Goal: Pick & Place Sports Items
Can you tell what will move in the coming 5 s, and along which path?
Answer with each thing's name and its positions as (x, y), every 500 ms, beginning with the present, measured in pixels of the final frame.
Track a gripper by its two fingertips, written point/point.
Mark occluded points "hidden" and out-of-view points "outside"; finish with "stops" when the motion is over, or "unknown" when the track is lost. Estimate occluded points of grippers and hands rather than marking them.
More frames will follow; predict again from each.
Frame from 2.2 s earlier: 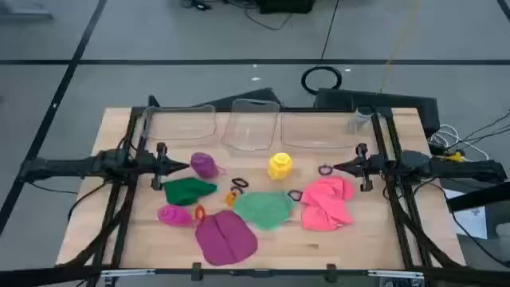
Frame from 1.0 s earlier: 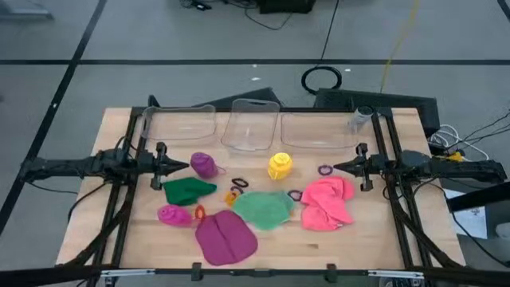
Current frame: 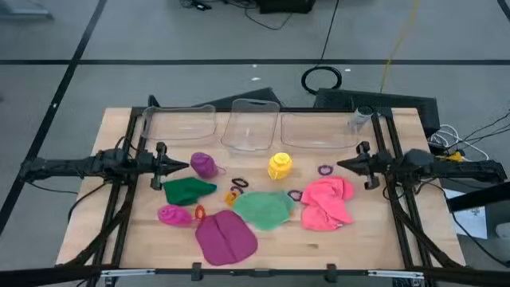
left gripper: (190, 164)/(190, 166) (190, 164)/(190, 166) (190, 164)/(190, 166) (190, 164)/(190, 166) (182, 155)/(182, 158) (172, 143)/(173, 149) (188, 141)/(188, 155) (204, 143)/(202, 162) (204, 146)/(203, 163) (205, 147)/(204, 162) (207, 149)/(206, 162)
right gripper: (336, 163)/(336, 164) (347, 157)/(347, 159) (343, 148)/(343, 150) (310, 145)/(310, 147) (295, 146)/(295, 147) (286, 147)/(286, 149) stops

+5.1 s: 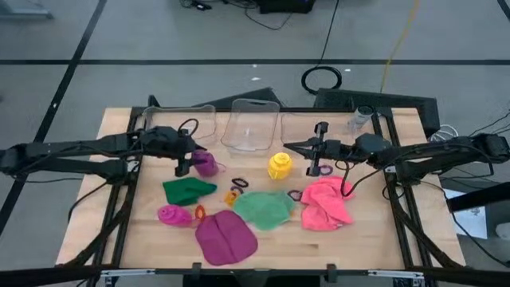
purple twine spool: (205, 163) (206, 159) (202, 149) (198, 139) (197, 131) (195, 123) (195, 118) (197, 118) (199, 117) stops
left gripper: (208, 150)/(206, 162) (209, 147)/(208, 159) (201, 137)/(201, 149) (194, 127)/(195, 139) (192, 119)/(195, 130) (191, 111)/(195, 122) (191, 106)/(196, 116) (193, 106)/(198, 113) (196, 106)/(201, 112) stops

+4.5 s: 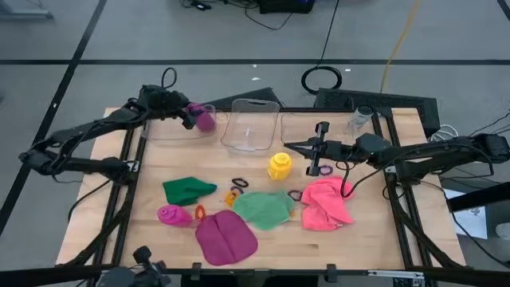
left gripper: (199, 106)/(203, 112) (199, 104)/(204, 112) (199, 102)/(205, 112) (198, 99)/(205, 110) (193, 98)/(200, 109) (185, 121)/(184, 135) (199, 135)/(197, 151) (215, 147)/(207, 162) (219, 145)/(212, 160) stops
right gripper: (283, 144)/(283, 146) (283, 144)/(283, 146) (283, 144)/(283, 146) (283, 144)/(283, 146) (283, 144)/(283, 146) (283, 144)/(283, 146) (284, 143)/(284, 144) (282, 149)/(282, 151) (298, 158)/(298, 159) (313, 163)/(312, 166) (323, 163)/(320, 169)

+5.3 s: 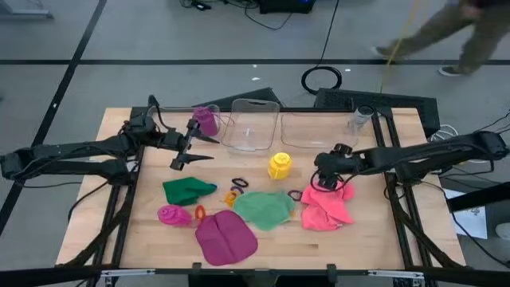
right gripper: (327, 163)/(323, 171) (327, 165)/(323, 173) (326, 166)/(324, 173) (325, 169)/(324, 172) (325, 169)/(324, 171) (321, 165)/(321, 167) (306, 156)/(306, 158) (302, 148)/(302, 151) (308, 141)/(308, 144) (314, 134)/(313, 137) (318, 133)/(317, 135)

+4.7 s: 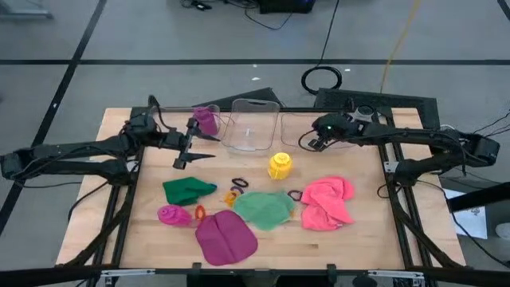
left gripper: (221, 140)/(216, 156) (221, 141)/(216, 156) (221, 141)/(216, 156) (221, 141)/(216, 156) (221, 141)/(216, 156) (221, 141)/(216, 156) (221, 143)/(216, 158) (225, 150)/(221, 166) (226, 157)/(222, 173) stops
right gripper: (316, 132)/(316, 134) (319, 134)/(318, 136) (320, 134)/(319, 136) (320, 134)/(320, 136) (322, 132)/(318, 137) (320, 126)/(311, 135) (316, 122)/(305, 132) (298, 128)/(291, 137) (286, 158)/(285, 167) (276, 165)/(277, 177) (272, 160)/(271, 176)

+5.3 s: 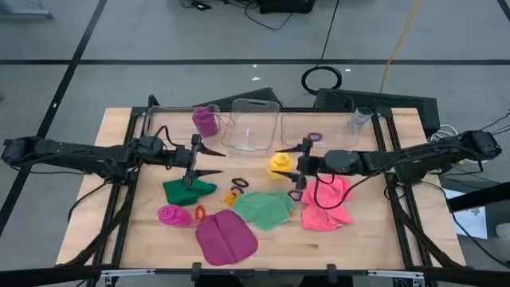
yellow twine spool: (280, 166) (280, 166) (280, 166) (280, 166) (280, 166) (280, 166) (279, 166) (278, 167) (270, 177) stops
left gripper: (226, 156)/(223, 171) (226, 156)/(223, 171) (226, 156)/(223, 171) (226, 156)/(223, 171) (226, 156)/(223, 171) (227, 156)/(224, 172) (231, 157)/(227, 173) (235, 158)/(231, 174) (269, 157)/(265, 173) (280, 161)/(276, 175) (278, 163)/(274, 174)
right gripper: (275, 151)/(271, 171) (277, 146)/(272, 166) (285, 148)/(278, 166) (283, 150)/(278, 168) (281, 149)/(277, 167) (281, 149)/(275, 166) (282, 151)/(275, 165) (284, 152)/(275, 165) (268, 163)/(265, 178) stops

